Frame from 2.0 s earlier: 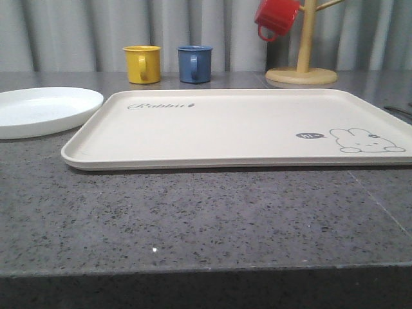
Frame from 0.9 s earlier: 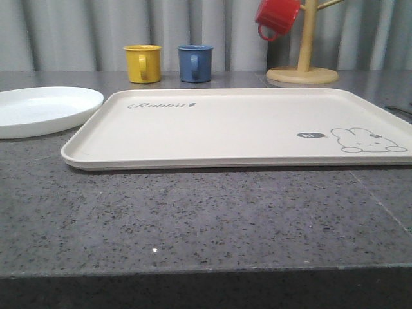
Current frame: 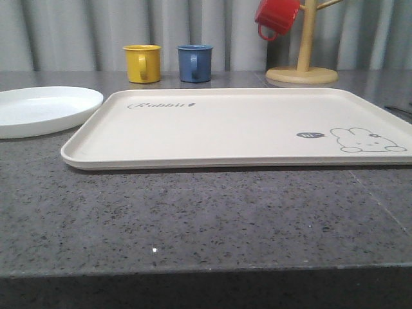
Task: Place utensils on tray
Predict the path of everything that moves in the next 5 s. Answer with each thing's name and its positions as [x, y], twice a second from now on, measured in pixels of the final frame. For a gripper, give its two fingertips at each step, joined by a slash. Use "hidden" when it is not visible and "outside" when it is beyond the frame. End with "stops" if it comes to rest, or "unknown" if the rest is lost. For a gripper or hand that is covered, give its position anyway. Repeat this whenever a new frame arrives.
white plate: [33, 112] [33, 112] [33, 112] [33, 112] [33, 112] [33, 112] [33, 112] [40, 99] [85, 56] [153, 101] [182, 122]
left gripper: outside outside outside outside outside outside outside outside [25, 46]/[17, 51] [98, 88]/[89, 92] [129, 99]/[108, 104]

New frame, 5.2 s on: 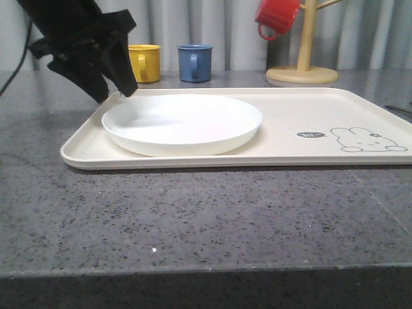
metal fork: [404, 113] [404, 113] [404, 113] [404, 113] [404, 113] [404, 113] [404, 113] [404, 113] [404, 112] [388, 77] [368, 57]

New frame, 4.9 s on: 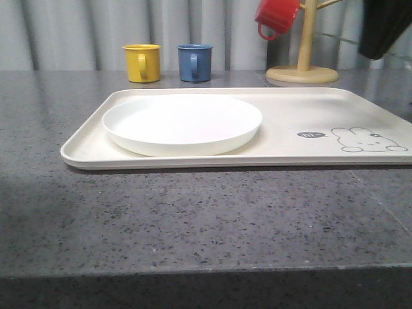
metal fork: [376, 50] [339, 83] [302, 116] [296, 125] stops
right gripper: [364, 55]/[375, 58] [329, 85]/[338, 87] [293, 115]/[301, 116] [281, 125]/[298, 124] [300, 87]/[327, 86] outside outside outside outside outside [361, 101]/[373, 105]

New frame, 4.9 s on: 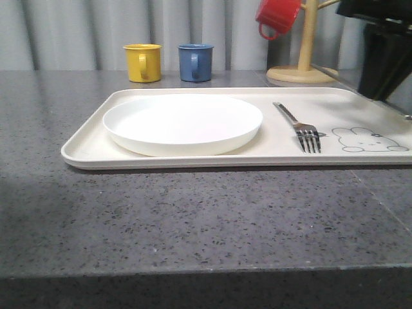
metal chopsticks: [363, 93] [341, 126] [337, 128] stops
metal spoon: hidden hidden hidden hidden hidden hidden hidden [393, 85] [381, 115] [377, 126] [377, 127]
right gripper: [366, 96]/[378, 99] [338, 126]/[352, 130] [373, 90]/[406, 91] outside outside outside outside [390, 91]/[401, 95] [373, 116]/[384, 119] [361, 108]/[386, 112] [382, 5]/[407, 7]

